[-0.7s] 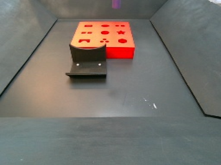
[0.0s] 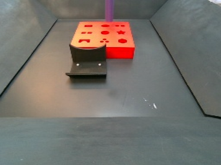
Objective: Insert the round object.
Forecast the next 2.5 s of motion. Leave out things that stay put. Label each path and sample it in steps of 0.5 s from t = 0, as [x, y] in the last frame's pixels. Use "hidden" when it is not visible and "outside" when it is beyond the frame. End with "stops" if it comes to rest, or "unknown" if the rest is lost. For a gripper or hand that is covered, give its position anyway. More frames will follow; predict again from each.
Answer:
purple cylinder: [109, 10] [108, 12] [107, 15] [106, 16] [104, 17] [104, 19]

